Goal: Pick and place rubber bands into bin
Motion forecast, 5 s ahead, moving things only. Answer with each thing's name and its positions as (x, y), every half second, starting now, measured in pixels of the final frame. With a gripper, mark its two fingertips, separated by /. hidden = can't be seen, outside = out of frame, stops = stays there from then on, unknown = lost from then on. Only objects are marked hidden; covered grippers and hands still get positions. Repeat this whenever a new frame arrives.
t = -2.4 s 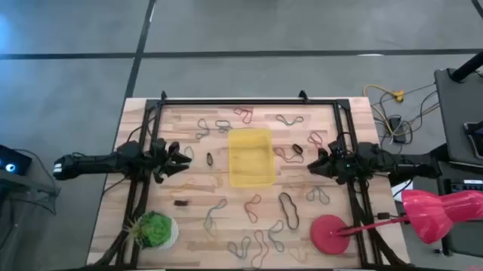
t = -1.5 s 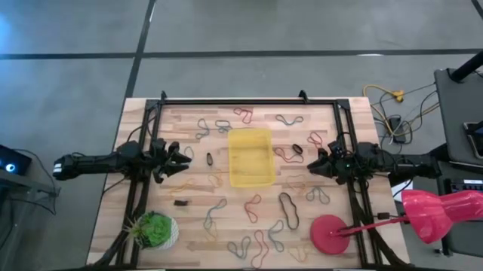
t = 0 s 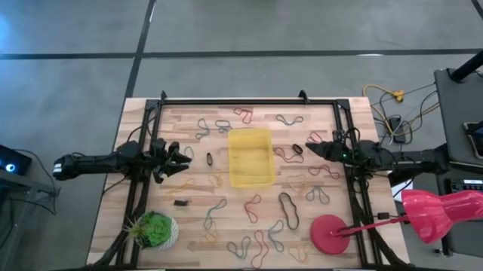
small black rubber band: (297, 149) (297, 149) hidden hidden hidden hidden hidden hidden hidden (248, 148) (248, 148)
robot's left gripper: (193, 163)/(191, 168) (193, 163)/(191, 168) (193, 163)/(191, 168) (193, 162)/(190, 167) (192, 162)/(190, 167) (192, 161)/(190, 167) (192, 161)/(190, 167) (192, 161)/(190, 167) (192, 158)/(189, 162) (184, 135)/(182, 139) (191, 152)/(193, 156)
robot's right gripper: (305, 144)/(304, 144) (301, 152)/(306, 151) (300, 160)/(304, 157) (295, 150)/(299, 145) (290, 153)/(296, 146) (295, 151)/(297, 149) (276, 145)/(277, 145) (252, 139)/(255, 134) (256, 144)/(260, 135) (256, 148)/(259, 139) (265, 145)/(269, 136)

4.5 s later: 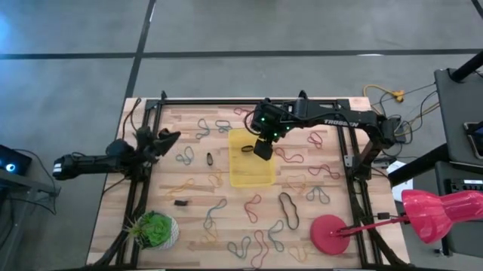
small black rubber band: (210, 159) (210, 159) (210, 159) hidden hidden hidden hidden (241, 143) (253, 147) (260, 153) (264, 158)
robot's left gripper: (184, 135)/(182, 139) (191, 152)/(193, 156) (204, 160)/(208, 162) (209, 161)/(213, 163) (206, 158)/(211, 160) (212, 158)/(213, 158) (217, 153)/(217, 153) (233, 143)/(233, 143) (251, 148)/(252, 150) (236, 139)/(240, 147) (222, 131)/(226, 139)
robot's right gripper: (256, 148)/(259, 139) (265, 145)/(269, 136) (267, 142)/(271, 133) (268, 143)/(273, 134) (269, 143)/(273, 133) (269, 143)/(273, 133) (272, 144)/(276, 134) (281, 136)/(286, 126) (294, 132)/(301, 124) (295, 139)/(302, 130) (294, 132)/(302, 124)

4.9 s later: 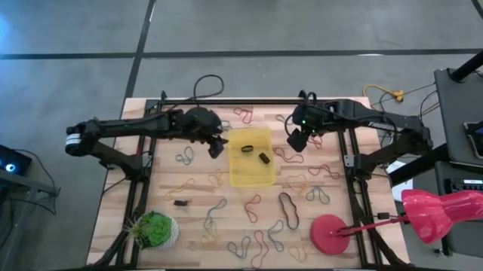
robot's right gripper: (294, 134)/(301, 126) (297, 136)/(304, 128) (298, 150)/(306, 144) (299, 161)/(306, 156) (296, 159)/(304, 154) (290, 145)/(298, 141) (286, 137)/(292, 130) (289, 127)/(293, 119) (291, 129)/(294, 121) stops

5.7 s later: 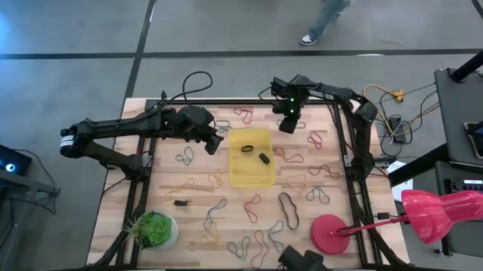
blue rubber band: (291, 123) (291, 123) (291, 123) (291, 123) (291, 124) (291, 124) (291, 125) hidden hidden hidden (254, 140)
robot's right gripper: (289, 129)/(289, 129) (288, 123)/(289, 122) (289, 119)/(292, 113) (291, 123)/(294, 116) (289, 128)/(291, 122) (289, 132)/(291, 126) (287, 135)/(288, 132) (286, 135)/(286, 135) (279, 130)/(279, 130) (260, 136)/(260, 136) (253, 148)/(254, 144)

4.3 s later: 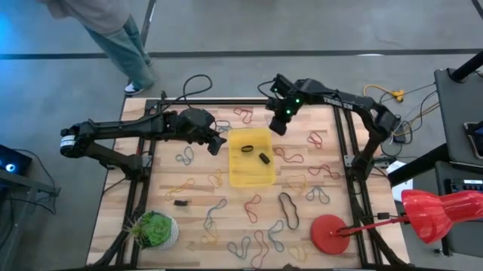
blue rubber band: hidden (254, 137) (255, 144) (254, 148) stops
robot's left gripper: (220, 134)/(226, 139) (220, 134)/(226, 140) (220, 138)/(226, 143) (218, 131)/(223, 138) (220, 127)/(224, 134) (221, 121)/(224, 129) (221, 124)/(223, 131) (222, 127)/(223, 133) (221, 133)/(221, 133) (220, 123)/(220, 123) (244, 119)/(244, 119)
robot's right gripper: (270, 130)/(270, 130) (254, 144)/(254, 143) (251, 150)/(252, 143) (261, 143)/(262, 135) (270, 137)/(272, 129) (270, 137)/(273, 130) (270, 137)/(274, 130) (270, 137)/(274, 130) (270, 136)/(274, 129) (270, 134)/(273, 127) (279, 138)/(282, 130)

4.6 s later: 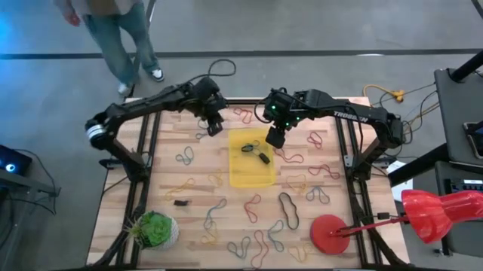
robot's left gripper: (224, 120)/(224, 120) (248, 123)/(248, 123) (263, 134)/(263, 134) (237, 130)/(237, 130) (213, 126)/(216, 130) (203, 129)/(209, 134) (205, 132)/(210, 137) (208, 135)/(209, 135) (223, 122)/(223, 122) (240, 126)/(240, 126) (250, 146)/(250, 147)
robot's right gripper: (270, 134)/(273, 126) (281, 139)/(284, 131) (292, 136)/(297, 128) (295, 137)/(299, 129) (295, 143)/(299, 135) (296, 145)/(301, 138) (296, 144)/(300, 137) (295, 144)/(299, 136) stops

